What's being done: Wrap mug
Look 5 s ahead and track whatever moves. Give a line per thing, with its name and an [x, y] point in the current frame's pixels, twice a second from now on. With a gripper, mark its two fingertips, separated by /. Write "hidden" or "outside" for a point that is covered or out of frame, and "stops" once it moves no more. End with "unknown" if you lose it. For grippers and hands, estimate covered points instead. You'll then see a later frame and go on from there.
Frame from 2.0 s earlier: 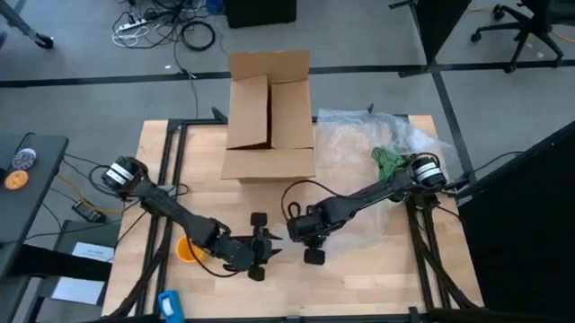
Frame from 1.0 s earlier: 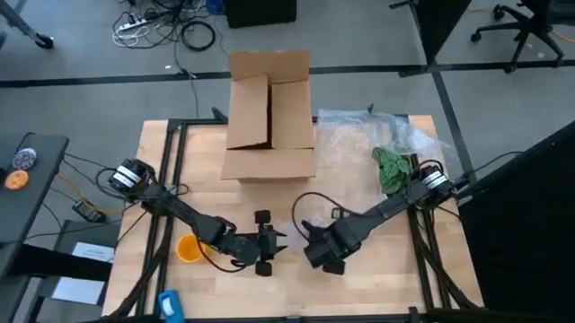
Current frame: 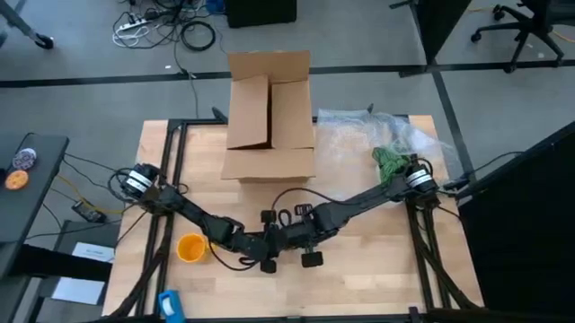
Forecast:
bubble wrap sheet: [323, 215] [322, 209] [319, 205] [315, 205] [315, 209] [316, 214] stops
left gripper: [292, 235]/[292, 244] [295, 237]/[295, 243] [295, 239]/[295, 245] [279, 242]/[277, 251] [269, 243]/[268, 254] [262, 245]/[261, 256] [263, 244]/[261, 256] [278, 243]/[276, 258] [292, 243]/[290, 265] stops
right gripper: [299, 232]/[300, 238] [298, 229]/[299, 234] [295, 228]/[296, 233] [293, 229]/[293, 234] [295, 231]/[296, 237] [299, 235]/[299, 240] [301, 238]/[301, 243] [300, 240]/[300, 245] stops

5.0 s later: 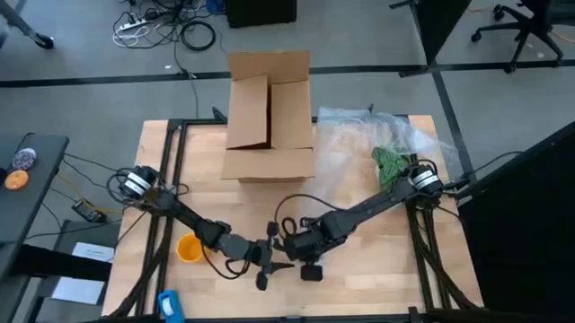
bubble wrap sheet: [314, 217] [313, 217] [313, 218] [312, 218] [309, 219] [306, 220] [304, 234] [305, 247] [314, 250] [332, 241] [342, 242]
red-orange mug: hidden hidden hidden hidden hidden hidden hidden hidden hidden [335, 256] [351, 258]
left gripper: [296, 244]/[295, 266] [297, 245]/[296, 266] [297, 245]/[296, 266] [298, 245]/[296, 266] [301, 243]/[296, 265] [303, 242]/[296, 265] [293, 240]/[288, 256] [292, 236]/[289, 247] [299, 230]/[297, 240] [291, 220]/[289, 231] [296, 222]/[294, 232]
right gripper: [301, 244]/[301, 249] [303, 245]/[303, 251] [308, 244]/[308, 249] [309, 240]/[309, 246] [305, 240]/[306, 246] [301, 240]/[303, 246] [306, 254]/[308, 259] [312, 267]/[314, 273] [323, 267]/[323, 273] [339, 254]/[339, 259] [356, 245]/[358, 251]

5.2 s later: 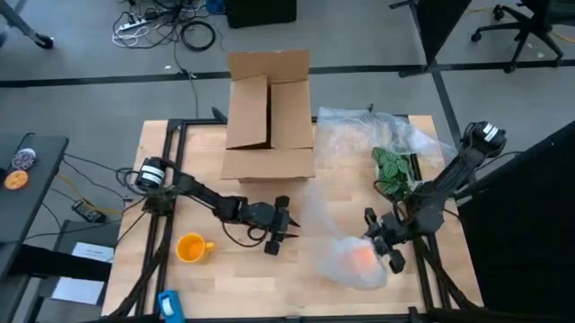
bubble wrap sheet: [343, 246] [337, 242] [332, 240] [340, 246] [338, 244] [336, 243] [337, 247] [342, 249] [346, 252] [348, 256] [339, 254]
red-orange mug: [361, 259] [347, 254] [341, 257] [351, 257] [352, 251] [353, 245] [352, 253] [357, 259] [361, 260] [364, 259] [356, 254]
cardboard box: [269, 118] [269, 118] [280, 121] stops
left gripper: [301, 226]/[300, 236] [321, 211]/[319, 222] [324, 204]/[323, 213] [318, 207]/[316, 215] [312, 224]/[308, 233] [305, 242]/[301, 251] [335, 213]/[333, 223] [337, 206]/[335, 216] [331, 216]/[329, 226] [325, 233]/[324, 243] [326, 214]/[327, 223]
right gripper: [363, 242]/[367, 249] [352, 240]/[355, 246] [348, 245]/[350, 249] [358, 244]/[360, 249] [360, 240]/[361, 245] [362, 235]/[363, 241] [361, 241]/[363, 247] [364, 245]/[366, 250] [367, 245]/[369, 251] [370, 244]/[372, 250] [365, 242]/[367, 248]

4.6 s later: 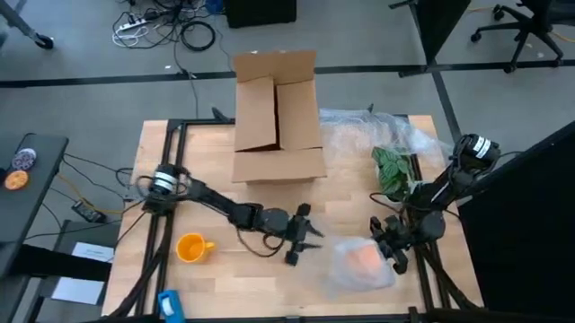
bubble wrap sheet: [349, 257] [337, 253] [338, 255] [342, 258] [337, 255] [331, 251] [327, 250] [331, 252] [332, 250] stops
red-orange mug: [365, 258] [354, 253] [354, 253] [358, 254] [354, 255] [348, 257] [347, 258] [349, 263] stops
left gripper: [324, 236]/[323, 247] [327, 208]/[328, 218] [327, 214]/[327, 223] [328, 228]/[325, 238] [334, 215]/[332, 224] [332, 206]/[332, 215] [330, 205]/[328, 214] [314, 218]/[309, 229] [328, 244]/[326, 255] [333, 248]/[334, 260] [324, 240]/[325, 251]
right gripper: [370, 244]/[373, 250] [363, 241]/[365, 247] [364, 241]/[366, 247] [367, 241]/[370, 248] [363, 243]/[366, 249] [358, 247]/[360, 250] [356, 244]/[359, 250] [356, 247]/[360, 253] stops

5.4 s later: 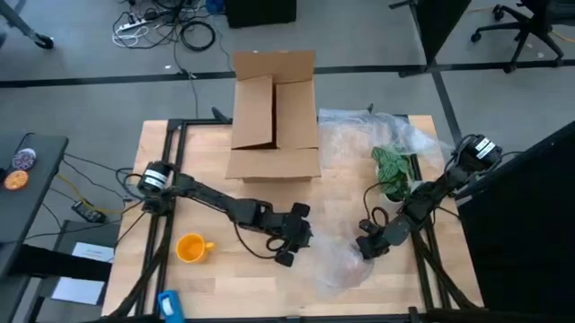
left gripper: [314, 235]/[311, 246] [332, 234]/[332, 245] [333, 240]/[332, 252] stops
right gripper: [357, 250]/[361, 257] [357, 250]/[361, 257] [353, 246]/[358, 252] [356, 248]/[361, 254] [358, 249]/[363, 255] [359, 247]/[364, 253] [362, 243]/[367, 249] [364, 238]/[367, 242] [369, 232]/[370, 235] [373, 228]/[375, 235] [371, 240]/[376, 251]

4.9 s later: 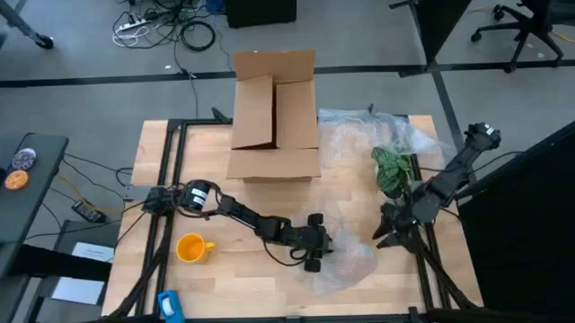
bubble wrap sheet: [336, 252] [336, 252] [334, 252] [329, 251] [324, 251] [324, 253] [325, 248] [325, 242] [325, 241] [328, 240] [330, 240]
red-orange mug: [356, 261] [355, 261] [352, 261] [341, 258] [338, 259] [337, 259] [338, 258] [340, 255] stops
left gripper: [333, 240]/[334, 251] [333, 239]/[335, 249] [333, 239]/[335, 249] [332, 238]/[331, 249] [329, 243]/[325, 252] [320, 246]/[316, 255] [321, 255]/[315, 270] [334, 259]/[328, 275] [338, 259]/[331, 275] [338, 255]/[333, 272] [338, 251]/[333, 269]
right gripper: [372, 239]/[376, 248] [369, 246]/[375, 262] [363, 249]/[360, 273] [352, 248]/[345, 268] [347, 253]/[339, 262] [346, 253]/[338, 261] [345, 251]/[336, 258] [343, 247]/[334, 251] [342, 246]/[333, 249] [345, 249]/[338, 253] [354, 254]/[348, 255]

